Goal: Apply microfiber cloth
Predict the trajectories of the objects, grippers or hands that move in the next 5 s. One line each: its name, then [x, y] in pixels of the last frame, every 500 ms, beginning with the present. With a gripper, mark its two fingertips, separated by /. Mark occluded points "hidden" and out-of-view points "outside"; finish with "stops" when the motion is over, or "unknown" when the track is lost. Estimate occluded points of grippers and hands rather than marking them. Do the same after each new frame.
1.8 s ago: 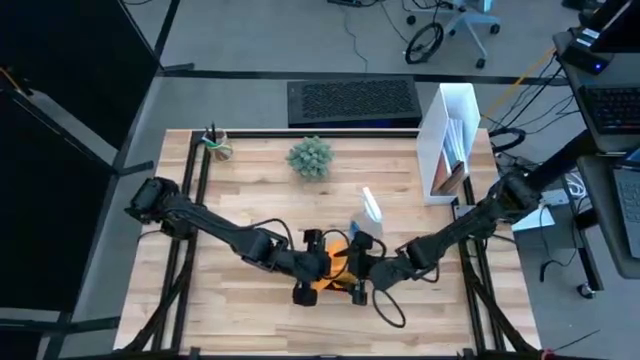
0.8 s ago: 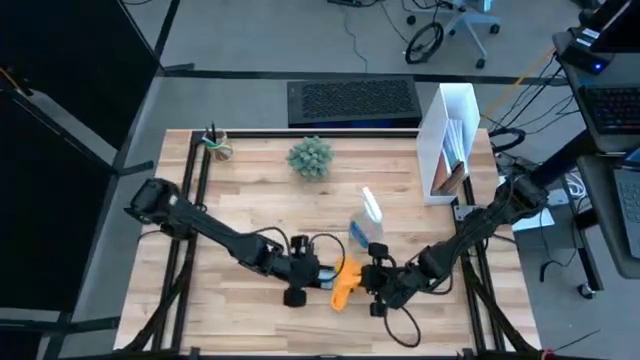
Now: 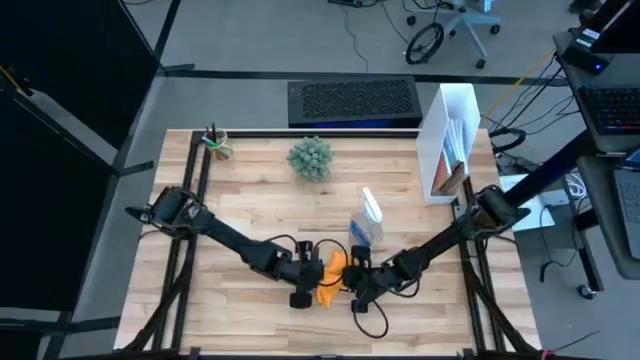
orange microfiber cloth: [331, 279] [360, 284] [329, 276] [329, 276] [328, 276] [338, 282] [356, 291] [353, 287] [347, 270] [344, 275] [351, 272]
left gripper: [321, 278]/[321, 273] [321, 278]/[321, 273] [321, 278]/[321, 273] [321, 278]/[321, 273] [322, 278]/[322, 273] [323, 279]/[323, 273] [325, 280]/[326, 274] [328, 286]/[340, 267] [325, 296]/[337, 259] [330, 300]/[340, 259] [324, 298]/[336, 262]
right gripper: [337, 275]/[337, 280] [364, 280]/[363, 285] [334, 271]/[334, 276] [334, 271]/[334, 276] [333, 271]/[333, 276] [344, 277]/[344, 282] [362, 288]/[361, 293] [358, 286]/[356, 291] [351, 273]/[349, 278] [356, 278]/[354, 283] [351, 276]/[349, 281]

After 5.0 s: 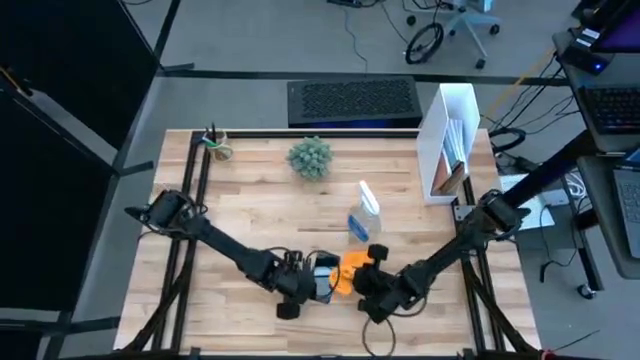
orange microfiber cloth: [351, 272] [337, 269] [330, 269] [333, 278] [336, 285] [331, 282] [352, 275] [391, 266] [399, 263] [405, 267] [406, 267]
left gripper: [324, 298]/[336, 262] [319, 284]/[324, 268] [319, 273]/[320, 268] [324, 269]/[325, 264] [326, 269]/[326, 264] [326, 269]/[327, 264] [326, 269]/[327, 264] [326, 269]/[327, 264] [328, 265]/[329, 261] [321, 253]/[322, 249] [307, 229]/[307, 226]
right gripper: [351, 276]/[349, 281] [347, 273]/[346, 278] [341, 275]/[340, 280] [338, 286]/[337, 291] [345, 289]/[343, 294] [335, 283]/[334, 288] [354, 277]/[353, 282] [396, 268]/[394, 273] [404, 249]/[400, 270] [404, 226]/[401, 251] [406, 207]/[405, 213]

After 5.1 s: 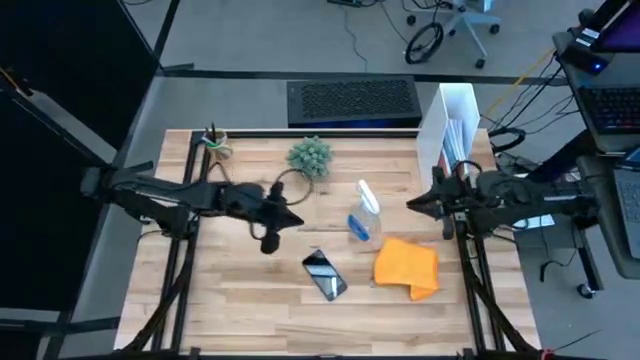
left gripper: [304, 224]/[304, 221] [289, 214]/[289, 211] [262, 207]/[262, 204] [255, 210]/[255, 207] [253, 214]/[253, 211] stops

